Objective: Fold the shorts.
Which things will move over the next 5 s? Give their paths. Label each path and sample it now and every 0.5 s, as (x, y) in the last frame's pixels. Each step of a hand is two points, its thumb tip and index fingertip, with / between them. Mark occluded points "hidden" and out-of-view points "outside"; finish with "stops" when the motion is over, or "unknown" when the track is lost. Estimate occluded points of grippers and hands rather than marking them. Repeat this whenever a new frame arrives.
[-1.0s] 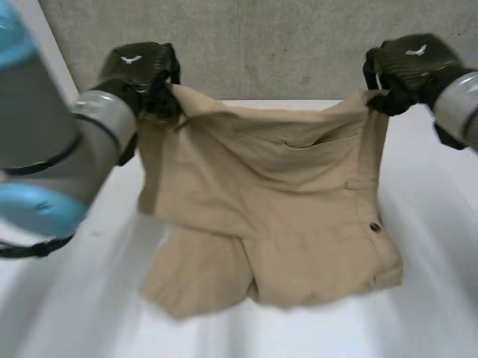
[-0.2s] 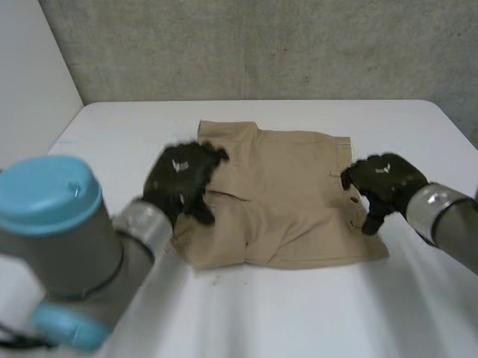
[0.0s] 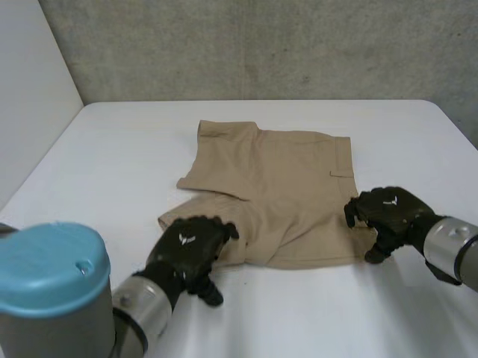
khaki shorts: (273, 200) (273, 200) (272, 198) (271, 198) (267, 201) (268, 199) (270, 194) (270, 192) (272, 192) (272, 194) (264, 203)
left black-gloved robot hand: (217, 301)/(236, 236) (194, 282)/(202, 228) (190, 263)/(194, 230) (178, 250)/(182, 227) (164, 245)/(173, 211) (181, 255)/(190, 205) (186, 260)/(194, 207) (181, 240)/(189, 198) (184, 219)/(191, 189) (183, 224)/(192, 201) (160, 272)/(170, 251)
right black-gloved robot hand: (370, 258)/(350, 224) (369, 261)/(350, 225) (371, 242)/(367, 230) (369, 247)/(365, 235) (361, 256)/(354, 243) (361, 255)/(356, 243) (361, 254)/(356, 242) (360, 255)/(354, 243) (351, 260)/(344, 246) (351, 260)/(344, 247) (360, 262)/(348, 235)

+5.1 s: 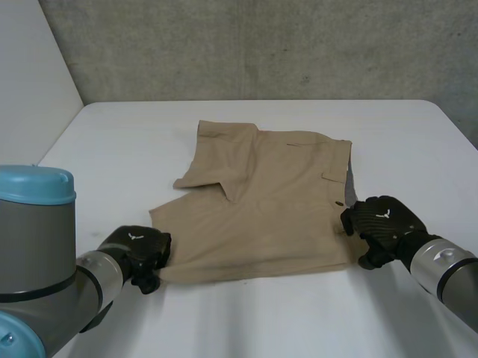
khaki shorts: (261, 205) (261, 203) (264, 223) (267, 243) (269, 251) (269, 213) (269, 213) (270, 213) (271, 219) (271, 230) (272, 236)
left black-gloved robot hand: (155, 283)/(164, 263) (155, 261)/(162, 243) (150, 278)/(160, 259) (145, 296)/(159, 275) (149, 285)/(165, 263) (193, 162)/(201, 145) (193, 191)/(203, 153) (192, 220)/(205, 161) (188, 228)/(203, 160) (182, 222)/(197, 151) (178, 219)/(194, 145)
right black-gloved robot hand: (362, 263)/(349, 232) (364, 266)/(346, 232) (380, 272)/(363, 246) (396, 279)/(381, 259) (403, 269)/(391, 255) (376, 194)/(370, 183) (376, 222)/(367, 200) (376, 250)/(363, 218) (333, 246)/(317, 224) (261, 219)/(241, 223) (218, 204)/(196, 222)

